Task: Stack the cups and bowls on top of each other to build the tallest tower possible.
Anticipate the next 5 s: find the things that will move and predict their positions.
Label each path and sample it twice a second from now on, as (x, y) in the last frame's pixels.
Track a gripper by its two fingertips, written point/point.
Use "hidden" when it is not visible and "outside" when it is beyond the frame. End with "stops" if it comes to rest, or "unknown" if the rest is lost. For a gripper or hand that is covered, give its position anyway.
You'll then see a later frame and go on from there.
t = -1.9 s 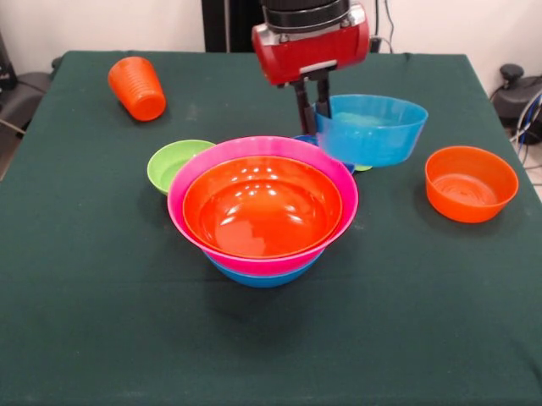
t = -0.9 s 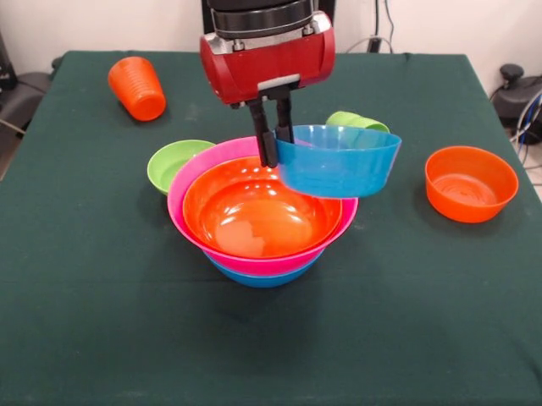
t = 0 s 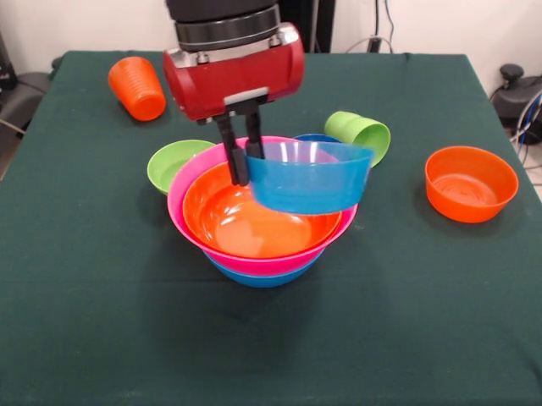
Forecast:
translucent light blue bowl: (309, 178) (258, 186) (250, 212) (252, 206) stops
gripper: (256, 177)/(256, 177) (201, 188)/(201, 188) (211, 184)/(167, 199) (215, 181)/(170, 197) (216, 178)/(171, 194) (231, 145)/(187, 161) (301, 73)/(262, 85) (404, 27)/(365, 34) (411, 12)/(373, 17) (401, 26)/(365, 31) (397, 43)/(363, 48)

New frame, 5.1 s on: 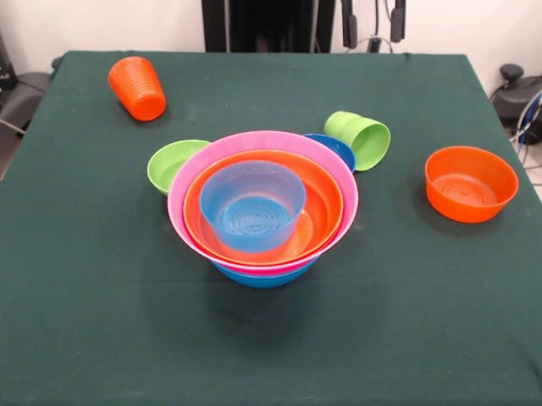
gripper: (397, 44)/(363, 49) (389, 91)/(358, 96) (388, 124)/(358, 128) (380, 124)/(351, 127) (376, 116)/(345, 119) (375, 113)/(344, 116) (375, 114)/(344, 116) (374, 114)/(343, 117) (352, 116)/(323, 116) (361, 138)/(330, 136) (341, 143)/(312, 139)

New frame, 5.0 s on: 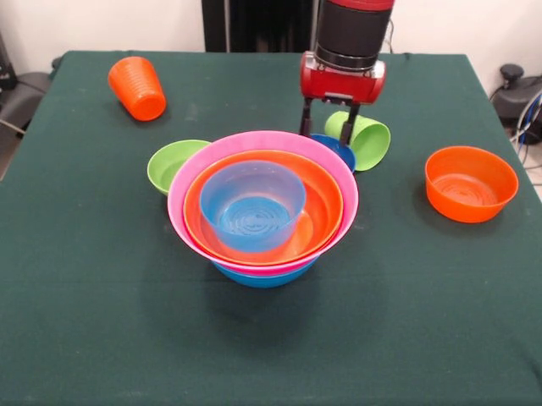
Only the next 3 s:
gripper: (340, 142)/(311, 138) (343, 130)/(315, 124) (344, 130)/(315, 123) (317, 142)/(290, 135) (299, 167)/(272, 161) (305, 170)/(281, 166) (306, 171)/(285, 167)

